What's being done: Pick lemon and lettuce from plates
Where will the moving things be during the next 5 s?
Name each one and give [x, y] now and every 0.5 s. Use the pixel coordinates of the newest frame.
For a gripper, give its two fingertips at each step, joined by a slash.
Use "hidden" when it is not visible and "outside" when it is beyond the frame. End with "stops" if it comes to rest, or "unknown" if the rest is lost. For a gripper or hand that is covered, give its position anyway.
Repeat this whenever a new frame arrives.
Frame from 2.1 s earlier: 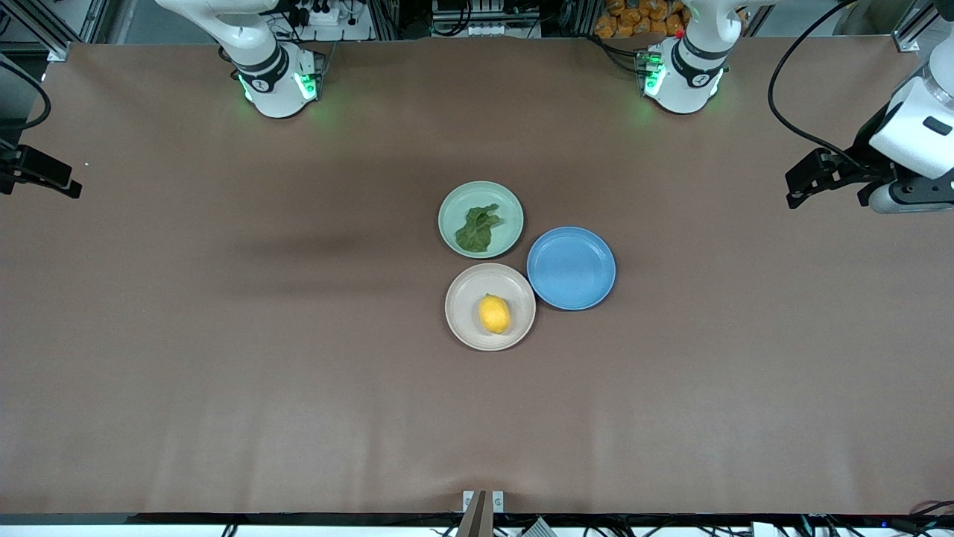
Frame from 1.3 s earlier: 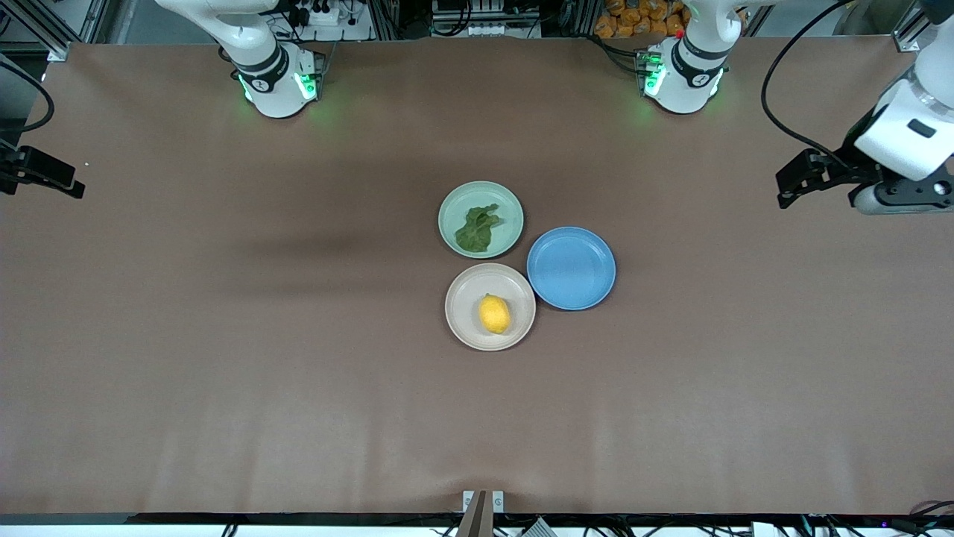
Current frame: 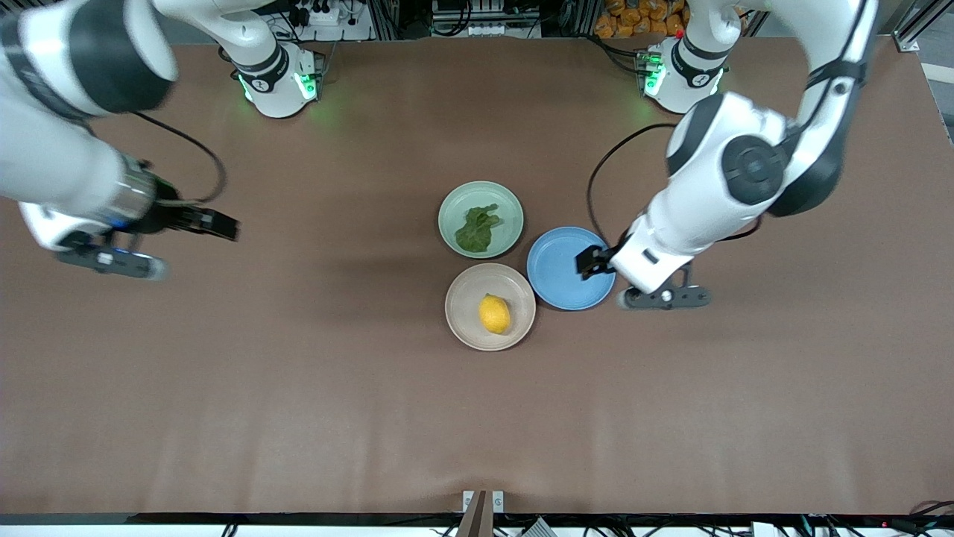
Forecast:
yellow lemon: [495, 313] [495, 313] [494, 316] [493, 318] [494, 317] [497, 319] [521, 332] [576, 348] [652, 347] [705, 342] [708, 333]
green lettuce leaf: [477, 228] [477, 228] [477, 228] [477, 228] [477, 228] [477, 228] [477, 229] [477, 230] [463, 232] [415, 235] [333, 235]
robot's left gripper: [585, 275]/[633, 274] [509, 301]/[551, 294] [482, 313]/[520, 306] [478, 314]/[515, 306] [481, 315]/[509, 309] [482, 319]/[507, 313] [497, 336]/[523, 328] [557, 346]/[585, 339] [638, 347]/[667, 342] [689, 342]/[718, 338] [690, 334]/[717, 330]
robot's right gripper: [179, 224]/[231, 234] [291, 258]/[338, 269] [381, 258]/[423, 269] [429, 243]/[467, 254] [444, 233]/[480, 243] [454, 222]/[490, 232] [456, 222]/[489, 230] [471, 229]/[476, 231] [464, 235]/[466, 236] [418, 234]/[420, 235] [337, 227]/[339, 228]

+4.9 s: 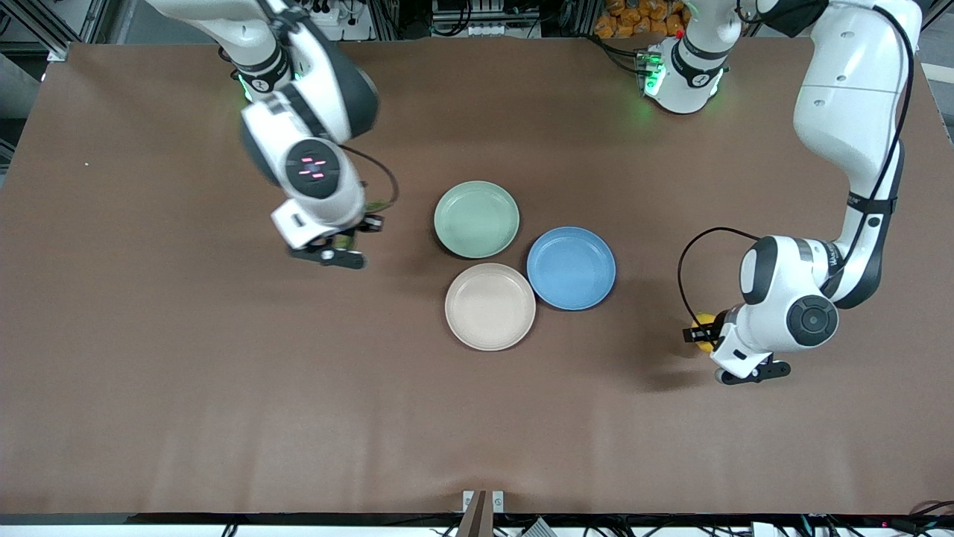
green lettuce leaf: [347, 233] [266, 245] [238, 259] [226, 272] [229, 283] stops
robot's left gripper: [691, 335]/[718, 330] [692, 334]/[718, 329] [690, 336]/[721, 330] [707, 348]/[750, 340] [737, 326]/[788, 319] [764, 284]/[822, 277] [794, 232]/[858, 224] [780, 218]/[846, 212] [788, 212]/[853, 205] stops
robot's right gripper: [352, 227]/[353, 228] [266, 237]/[268, 237] [218, 258]/[220, 258] [220, 267]/[222, 267] [223, 280]/[225, 280] [191, 287]/[221, 288] [154, 287]/[199, 289] [118, 266]/[170, 269] [74, 250]/[133, 254] [20, 221]/[89, 226] outside/[65, 204]

